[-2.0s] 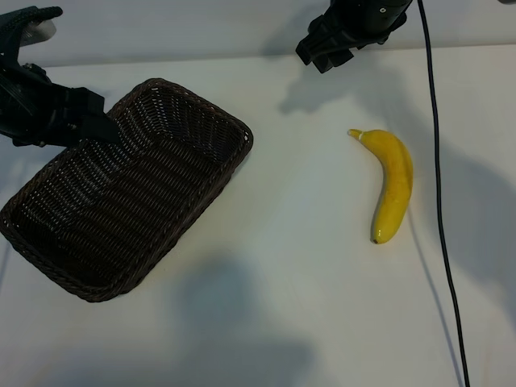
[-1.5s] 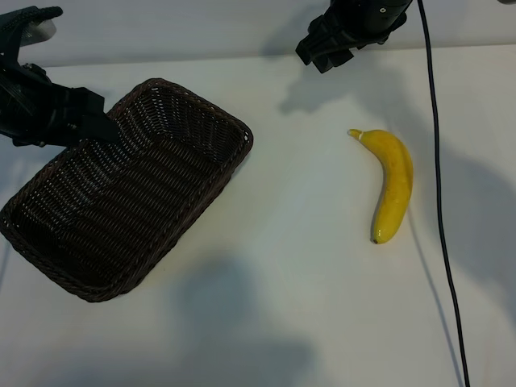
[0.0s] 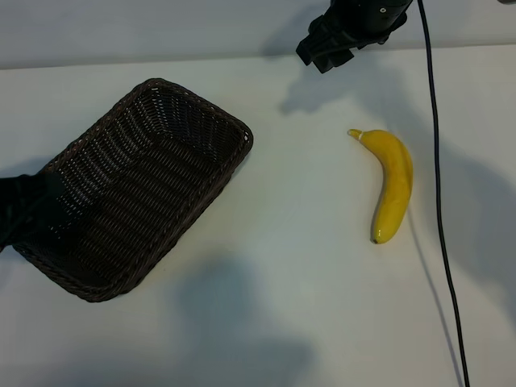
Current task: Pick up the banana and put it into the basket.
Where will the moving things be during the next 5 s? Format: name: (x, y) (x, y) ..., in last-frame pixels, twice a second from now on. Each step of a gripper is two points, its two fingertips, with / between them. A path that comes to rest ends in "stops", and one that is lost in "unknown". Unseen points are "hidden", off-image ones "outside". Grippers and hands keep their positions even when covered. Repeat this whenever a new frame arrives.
dark brown wicker basket: (129, 189) (129, 189) (129, 189) (129, 189) (131, 189) (138, 190) (145, 197) (174, 191) (187, 171) (193, 167) (198, 173)
robot's left gripper: (31, 230)/(66, 214) outside/(17, 242) (1, 257)/(35, 233) (39, 267)/(67, 243) (61, 269)/(88, 245) (67, 267)/(91, 245) (67, 264)/(91, 245) (81, 226)/(91, 221) (83, 185)/(93, 181) (105, 165)/(115, 162) (109, 172)/(119, 171)
robot's right gripper: (321, 65)/(353, 45) (322, 67)/(354, 47) (323, 68)/(354, 47) (324, 70)/(356, 50) (326, 74)/(357, 53) (328, 77)/(359, 57) (329, 79)/(360, 58) (331, 83)/(362, 63) (332, 86)/(363, 66) stops

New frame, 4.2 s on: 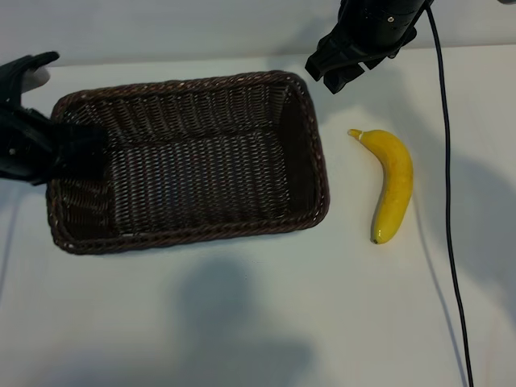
dark brown wicker basket: (190, 164) (195, 169) (199, 170) (209, 166) (226, 168) (228, 171) (228, 172) (232, 180) stops
robot's left gripper: (91, 175)/(101, 172) (108, 170)/(117, 168) (112, 170)/(121, 169) (126, 174)/(135, 173) (146, 174)/(154, 172) (147, 182)/(156, 179) (148, 182)/(156, 180) (145, 188)/(170, 179) (139, 176)/(168, 166) (115, 184)/(146, 177) (97, 158)/(130, 152)

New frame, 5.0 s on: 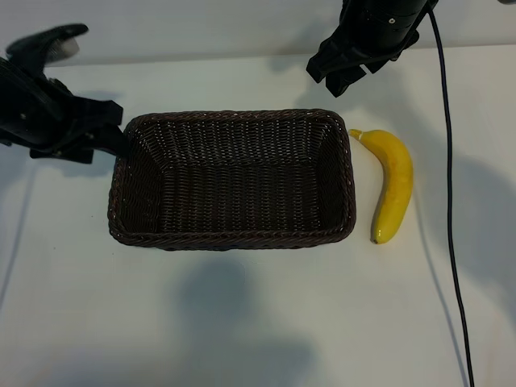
robot's left gripper: (95, 155)/(129, 149) (89, 144)/(124, 139) (98, 140)/(131, 134) (97, 138)/(131, 132) (94, 137)/(128, 132) stops
robot's right gripper: (334, 90)/(366, 70) (335, 90)/(367, 71) (336, 89)/(369, 71) (389, 51)/(427, 31) (414, 78)/(452, 61) (418, 163)/(453, 148) (395, 161)/(430, 150) (387, 168)/(420, 157) (379, 174)/(412, 164) (374, 189)/(406, 180) (378, 188)/(401, 181)

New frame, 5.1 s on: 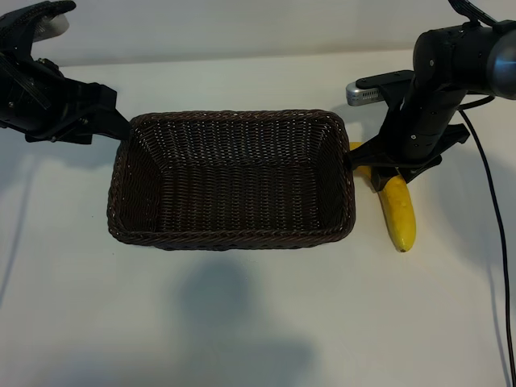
yellow banana: (385, 186) (393, 180) (410, 135) (417, 109) (419, 93) (380, 102) (305, 135) (267, 147) (253, 158) (237, 163) (230, 167)
robot's right gripper: (378, 188)/(402, 181) (386, 183)/(410, 176) (401, 138)/(427, 129) (409, 108)/(437, 99) (414, 89)/(443, 80) (375, 103)/(403, 91) (296, 143)/(321, 126) (265, 149)/(290, 129) (250, 164)/(271, 143) (235, 172)/(243, 145) (234, 176)/(235, 146)

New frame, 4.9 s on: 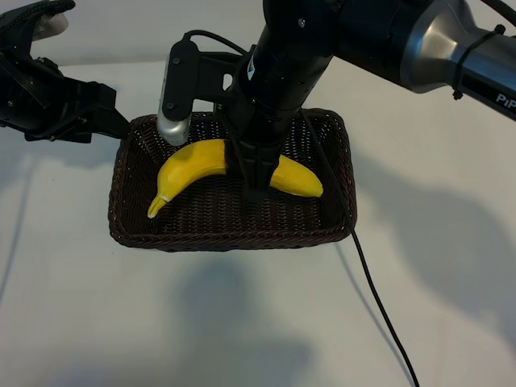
yellow banana: (231, 166) (226, 172) (222, 185) (220, 198) (224, 208) stops
robot's right gripper: (234, 176)/(235, 147) (227, 179)/(228, 151) (223, 195)/(225, 169) (221, 205)/(223, 180) (223, 217)/(226, 192) (221, 218)/(227, 184) (222, 196)/(232, 158) (233, 166)/(244, 127) (269, 118)/(286, 80) (326, 96)/(350, 63) (350, 82)/(379, 54)

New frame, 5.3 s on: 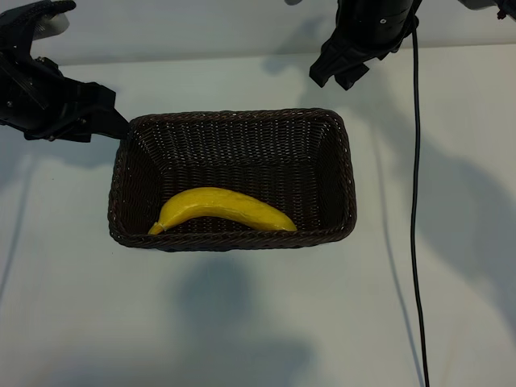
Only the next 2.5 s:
robot's right gripper: (344, 85)/(373, 60) (336, 91)/(367, 69) (345, 115)/(376, 93) stops

